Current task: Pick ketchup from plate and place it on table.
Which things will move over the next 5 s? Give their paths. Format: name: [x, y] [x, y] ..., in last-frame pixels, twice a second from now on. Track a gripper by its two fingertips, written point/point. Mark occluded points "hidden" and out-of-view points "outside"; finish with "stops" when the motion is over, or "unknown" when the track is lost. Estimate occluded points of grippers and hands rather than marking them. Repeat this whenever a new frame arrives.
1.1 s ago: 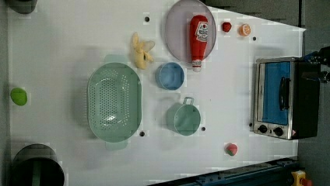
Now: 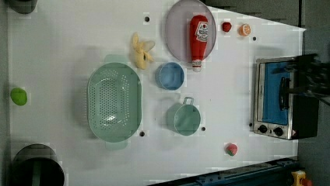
red plush ketchup bottle: [199, 41] [199, 41] [199, 41] [199, 41] [200, 40] [202, 38] [230, 36] [257, 35] [285, 52] [270, 82] [251, 90]
black robot gripper: [272, 72]/[287, 91] [228, 66]/[246, 77] [209, 56]/[225, 61] [195, 45]/[208, 45] [185, 43]/[200, 44] [190, 42]/[202, 42] [216, 39]/[228, 39] [242, 35]/[255, 36] [268, 52]/[282, 53] [255, 81]/[269, 82] [244, 86]/[258, 90]

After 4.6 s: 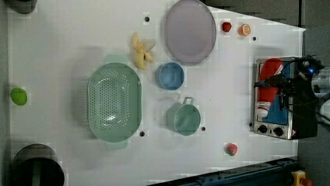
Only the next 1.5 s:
red plush ketchup bottle: [269, 86] [249, 90] [229, 95] [210, 99]
black robot gripper: [254, 85]/[267, 85] [243, 86]/[256, 90] [231, 87]/[245, 95] [220, 88]/[235, 100]

